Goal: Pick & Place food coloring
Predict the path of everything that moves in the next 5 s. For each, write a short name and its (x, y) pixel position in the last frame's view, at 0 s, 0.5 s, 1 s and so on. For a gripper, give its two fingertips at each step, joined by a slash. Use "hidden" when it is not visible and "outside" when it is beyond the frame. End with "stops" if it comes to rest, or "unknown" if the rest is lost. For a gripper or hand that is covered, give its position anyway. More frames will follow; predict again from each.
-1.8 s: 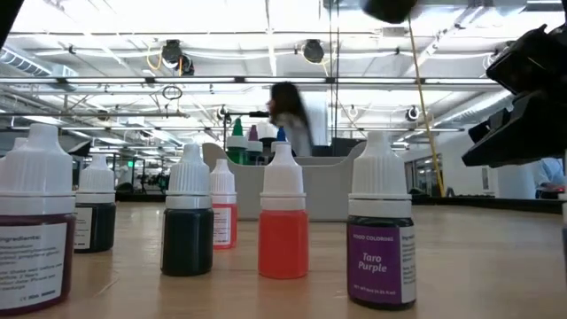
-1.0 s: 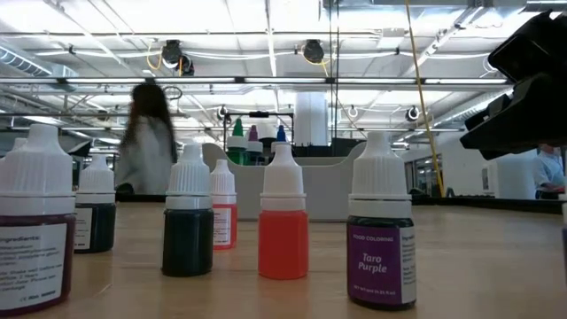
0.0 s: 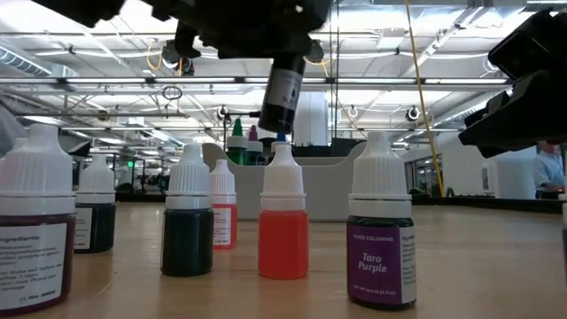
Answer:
large black-capped bottle: (284, 81) (281, 116) (278, 140) (274, 152) (269, 160) (273, 164) stops
robot's left gripper: (291, 49)/(309, 46) (286, 97)/(303, 95) (279, 107)/(295, 106) (269, 117)/(286, 115) (266, 130)/(285, 127) (274, 141)/(301, 138) (271, 91)/(297, 91) outside outside outside (133, 38)/(132, 37)
robot's right gripper: (461, 144)/(461, 144) (462, 144)/(462, 144) (461, 143)/(461, 143) (461, 143)/(461, 143) (461, 143)/(461, 143) (458, 143)/(458, 143) (459, 143)/(459, 143) (459, 143)/(459, 143) (458, 140)/(458, 140) (457, 136)/(457, 136) (449, 106)/(449, 106)

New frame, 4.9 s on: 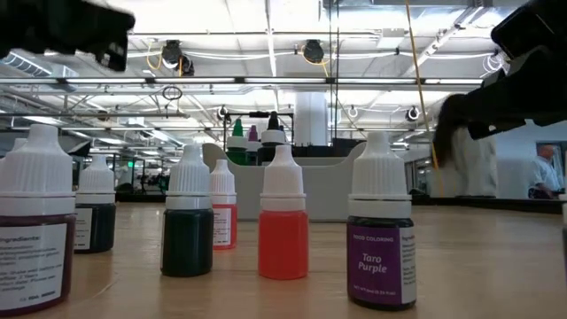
robot's left gripper: (134, 18)/(133, 18) (135, 62)/(134, 62) (144, 62)/(143, 61) (148, 91)/(147, 91) (149, 82)/(149, 82) (151, 69)/(150, 69) (151, 69)/(150, 69) (151, 66)/(150, 66) (151, 59)/(151, 59) stops
robot's right gripper: (452, 114)/(452, 114) (401, 53)/(401, 53) (331, 36)/(330, 41) (265, 106)/(278, 115) (265, 130)/(281, 137) (264, 136)/(277, 142) (264, 137)/(272, 142) (268, 147)/(277, 150) (268, 148)/(275, 149) (261, 163)/(266, 163) (261, 157)/(267, 157)

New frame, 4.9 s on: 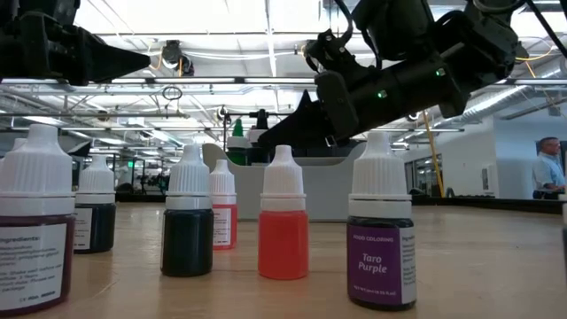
robot's left gripper: (151, 58)/(150, 58) (151, 58)/(150, 58) (153, 61)/(153, 61) (145, 50)/(144, 50) (145, 57)/(144, 56) (155, 51)/(154, 51) (158, 80)/(157, 80) stops
robot's right gripper: (261, 161)/(267, 161) (268, 121)/(275, 124) (317, 49)/(316, 60) (369, 71)/(369, 72) (400, 80)/(399, 80) (325, 89)/(325, 89) (240, 117)/(233, 117) (271, 161)/(256, 154) (271, 166)/(259, 161) (257, 196)/(249, 188) (263, 206)/(259, 202)

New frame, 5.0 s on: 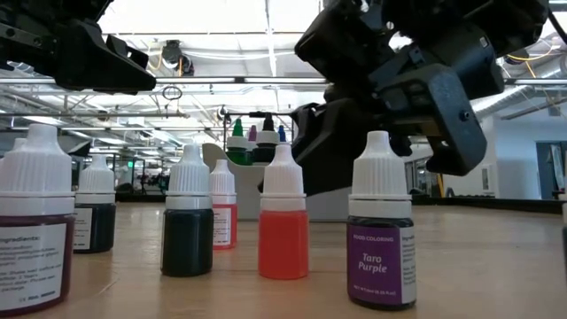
large black-capped bottle: (268, 164) (268, 164) (268, 164) (268, 164) (269, 163) (272, 163) (277, 164) (283, 164) (286, 164) (289, 164) (293, 164)
small dark bottle: hidden hidden (312, 115) (313, 143) (312, 157) (312, 163) (315, 164) (318, 165) hidden hidden hidden
gray plastic caddy: (286, 184) (286, 184) (286, 184) (286, 184) (288, 184) (292, 183) (298, 183) (304, 183) (308, 183) (313, 183) (317, 183)
robot's left gripper: (155, 82)/(153, 82) (156, 77)/(155, 77) (156, 75)/(155, 75) (157, 76)/(156, 75) (158, 71)/(157, 71) (159, 70)/(158, 70) (160, 71)/(159, 70) (160, 70)/(158, 69) (161, 63)/(160, 62) stops
robot's right gripper: (263, 206)/(259, 202) (277, 136)/(274, 136) (295, 114)/(296, 113) (306, 149)/(307, 149) (301, 149)/(302, 150) (296, 180)/(298, 180) (298, 172)/(300, 171) (308, 159)/(312, 159) (313, 153)/(317, 153) (312, 172)/(316, 172) (318, 179)/(323, 179)

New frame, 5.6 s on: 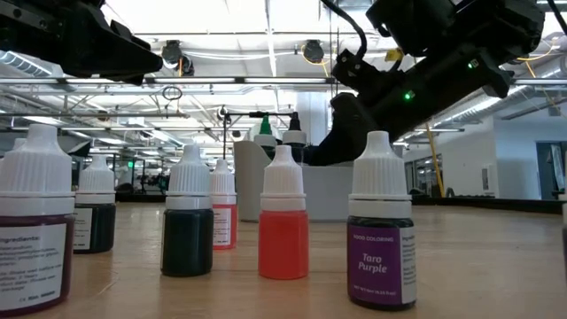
robot's left gripper: (162, 61)/(161, 61) (162, 61)/(160, 60) (161, 61)/(160, 60) (168, 60)/(167, 60) (168, 62)/(168, 61) (169, 75)/(168, 75) (156, 79)/(154, 78) outside outside (146, 124)/(84, 110) (136, 160)/(67, 164)
robot's right gripper: (308, 171)/(314, 171) (306, 173)/(314, 172) (306, 164)/(313, 164) (310, 124)/(315, 124) (324, 89)/(324, 89) (395, 14)/(395, 14) (454, 45)/(454, 45) (457, 40)/(457, 41) stops

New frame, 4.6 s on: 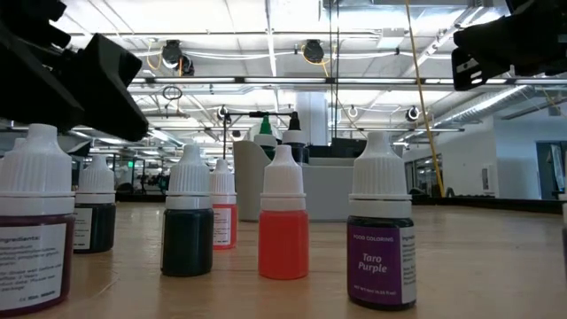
robot's left gripper: (144, 131)/(72, 119) (143, 161)/(82, 164) (149, 180)/(101, 170) (138, 187)/(82, 177) (138, 194)/(88, 185) (135, 195)/(87, 184) (127, 200)/(76, 190) (128, 195)/(74, 179) (138, 183)/(108, 173) (126, 186)/(96, 177) (125, 186)/(96, 177)

